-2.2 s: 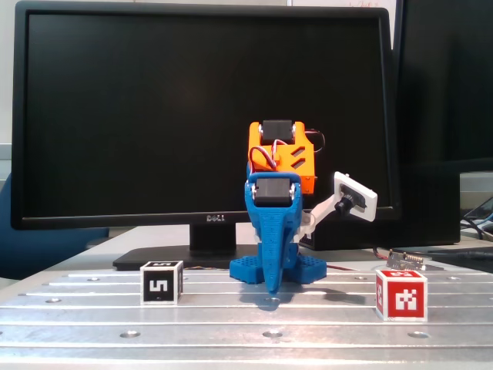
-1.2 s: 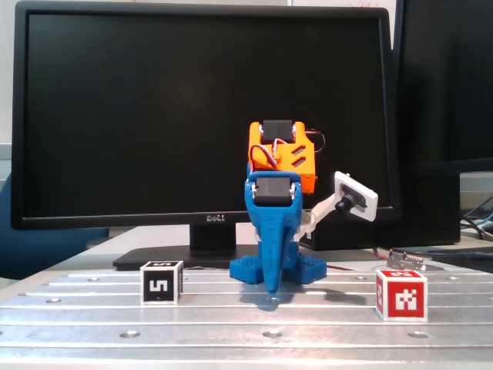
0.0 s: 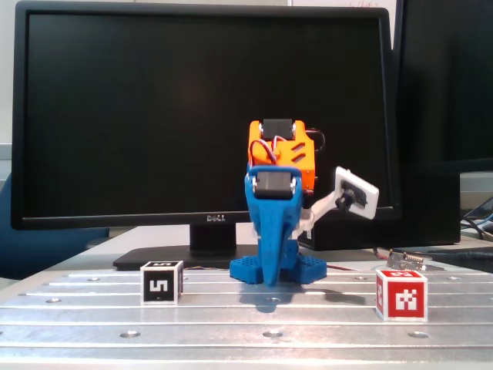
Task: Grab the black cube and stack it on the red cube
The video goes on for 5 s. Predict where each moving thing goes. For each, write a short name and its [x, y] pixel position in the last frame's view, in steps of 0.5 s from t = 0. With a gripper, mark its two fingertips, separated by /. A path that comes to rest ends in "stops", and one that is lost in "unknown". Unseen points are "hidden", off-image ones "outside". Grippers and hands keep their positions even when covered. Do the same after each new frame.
blue robot gripper: [270, 285]/[271, 284] [271, 261]/[272, 261] [255, 231]/[257, 232] [224, 218]/[230, 219] [192, 220]/[199, 221] [159, 223]/[168, 223] [157, 232]/[166, 233] [155, 247]/[170, 247] [147, 260]/[178, 258] [138, 260]/[184, 258] [129, 259]/[186, 257]

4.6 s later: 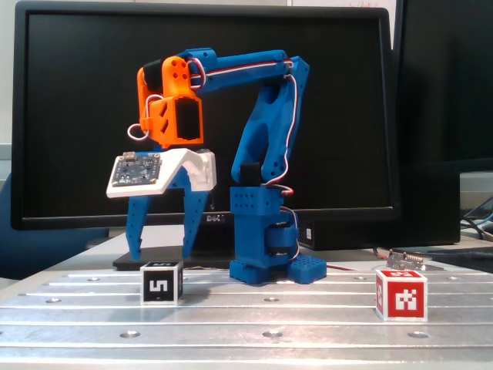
black cube: [162, 283] [162, 283] [162, 283] [162, 283] [162, 283] [162, 283] [165, 282] [167, 270] [168, 250] [185, 231] [269, 219]
blue robot gripper: [136, 260]/[186, 257] [127, 258]/[186, 257] [127, 258]/[186, 258] [128, 270]/[187, 269] [131, 284]/[189, 283] [134, 290]/[191, 288] [142, 290]/[191, 288] [146, 278]/[191, 277] [145, 258]/[191, 257] [161, 240]/[208, 239] [244, 231]/[290, 230]

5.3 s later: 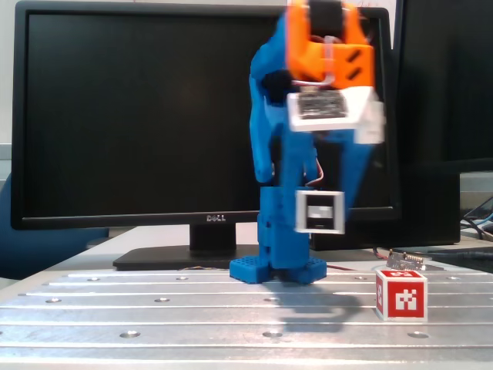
black cube: [319, 212] [382, 221] [404, 237] [406, 242] [404, 251] [406, 254] [404, 254] [402, 254] stops
blue robot gripper: [294, 225]/[339, 224] [354, 232]/[402, 230] [376, 248]/[424, 246] [377, 252]/[428, 250] [375, 260]/[426, 257] [377, 262]/[428, 260] [376, 263]/[427, 260] [368, 262]/[426, 260] [349, 246]/[423, 247] [338, 224]/[407, 224] [330, 202]/[384, 200]

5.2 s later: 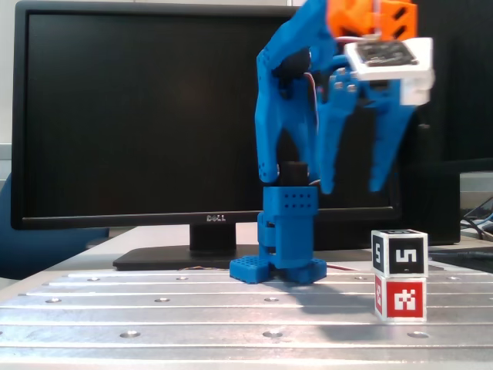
blue robot gripper: [327, 193]/[375, 190] [305, 201]/[313, 202] [270, 211]/[279, 210] [245, 200]/[250, 200] [261, 206]/[266, 207] [261, 212]/[265, 214] [262, 224]/[265, 226] [264, 259]/[267, 260] [267, 279]/[269, 278] [267, 289]/[267, 288] [266, 293]/[267, 291]

